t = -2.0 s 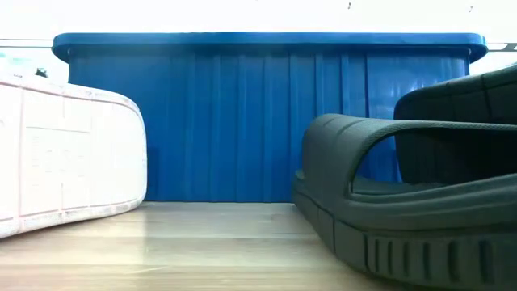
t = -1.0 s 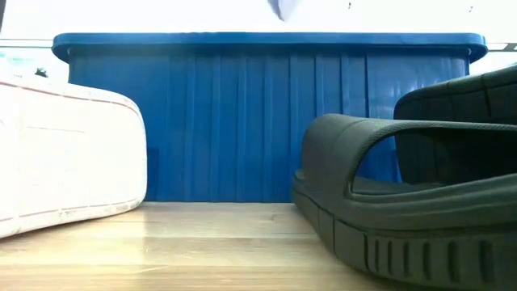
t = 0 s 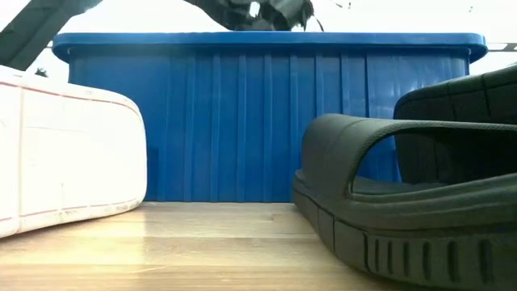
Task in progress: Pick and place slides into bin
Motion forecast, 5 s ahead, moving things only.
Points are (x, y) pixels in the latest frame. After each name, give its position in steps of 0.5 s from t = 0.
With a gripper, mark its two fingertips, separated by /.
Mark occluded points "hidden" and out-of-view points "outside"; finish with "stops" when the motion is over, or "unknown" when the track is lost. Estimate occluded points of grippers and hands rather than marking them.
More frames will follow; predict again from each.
robot gripper: (267, 105)/(281, 105) (255, 142)/(271, 142) (245, 157)/(267, 157) (236, 162)/(267, 162) (230, 164)/(267, 164) (250, 112)/(284, 108) (256, 42)/(270, 37) outside outside outside outside

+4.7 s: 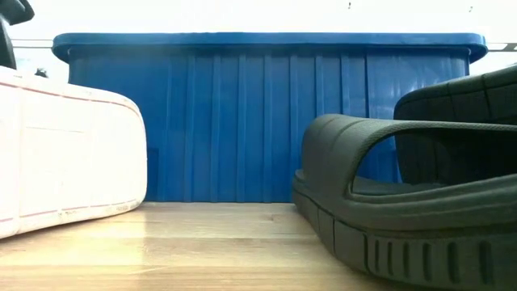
pink slide: (57, 154) (57, 154) (62, 153) (74, 150) (92, 137) (208, 53) (277, 7) (273, 15) (271, 20) hidden hidden
robot gripper: outside outside (15, 141)/(38, 137) (42, 130)/(62, 126) (67, 111)/(86, 107) outside outside outside (263, 46)/(274, 41) (263, 108)/(276, 105) (261, 136)/(275, 135)

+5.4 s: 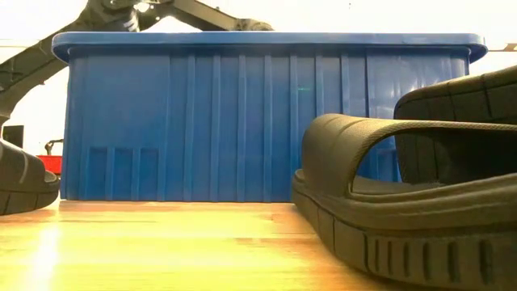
robot gripper: (258, 152)/(273, 150) (251, 158)/(276, 156) (248, 154)/(280, 153) (257, 139)/(289, 136) (273, 114)/(305, 110) (287, 69)/(315, 63) outside outside outside outside outside

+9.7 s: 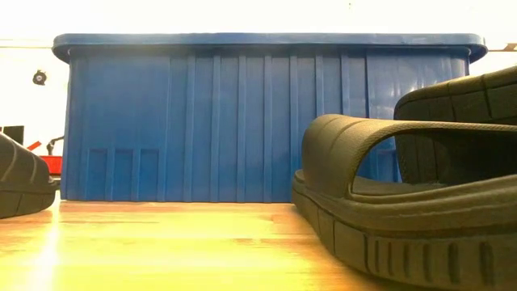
robot gripper: outside outside outside outside outside (230, 49)/(245, 47) (238, 115)/(253, 113) (237, 145)/(254, 143) (233, 153)/(256, 151) (229, 161)/(259, 159) (228, 159)/(262, 157)

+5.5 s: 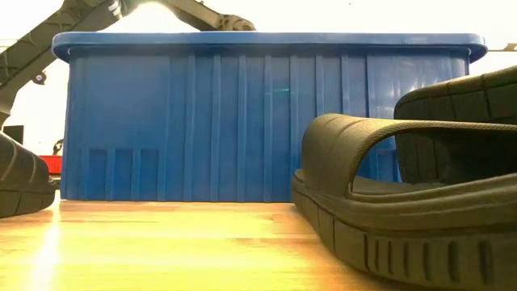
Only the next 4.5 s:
robot gripper: (234, 141)/(268, 139) (241, 113)/(274, 109) (249, 65)/(282, 60) (245, 16)/(289, 18) outside outside outside outside outside outside

